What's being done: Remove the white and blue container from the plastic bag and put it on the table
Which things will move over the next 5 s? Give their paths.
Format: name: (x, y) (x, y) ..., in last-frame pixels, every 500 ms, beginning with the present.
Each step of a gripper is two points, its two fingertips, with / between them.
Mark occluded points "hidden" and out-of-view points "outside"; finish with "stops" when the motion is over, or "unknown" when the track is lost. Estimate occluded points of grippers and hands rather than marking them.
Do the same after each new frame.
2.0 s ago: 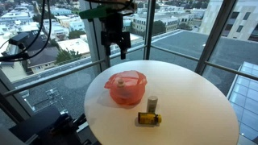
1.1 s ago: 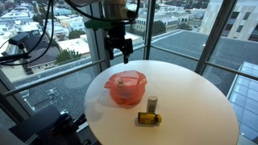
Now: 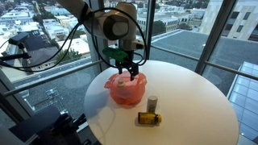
gripper: (132, 80)/(121, 74) (131, 84)/(120, 77) (130, 87)/(120, 80) (131, 87)/(121, 80) (131, 85)/(121, 78) (131, 84)/(121, 78) (132, 83)/(122, 77) (131, 84)/(121, 77) (129, 88)/(119, 81) (127, 92)/(117, 85) (128, 94)/(118, 86)

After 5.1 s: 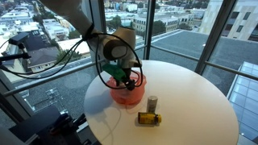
white and blue container: (126, 93) (126, 93) (126, 93) (126, 93) (126, 93) (126, 93) (126, 92) (127, 85) (127, 78) (127, 73) (122, 78)
gripper: (128, 94)/(118, 87) (128, 95)/(119, 88) (128, 96)/(118, 89) (128, 96)/(118, 89) (127, 96)/(119, 90) (126, 96)/(120, 91) (126, 96)/(120, 91) (127, 89)/(121, 84) (130, 79)/(123, 74) (126, 75)/(119, 70) (121, 80)/(113, 74)

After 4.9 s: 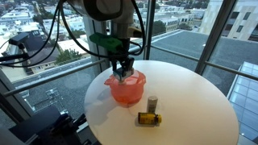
white and blue container: (123, 73) (117, 90) (119, 101) (123, 113) (123, 116) stops
gripper: (123, 76)/(115, 71) (116, 94)/(108, 87) (117, 108)/(110, 100) (121, 118)/(115, 109) (123, 121)/(115, 110) (129, 114)/(119, 101) (132, 95)/(122, 86) (128, 81)/(117, 74) (123, 69)/(112, 63) (121, 67)/(110, 62) (121, 67)/(110, 62)

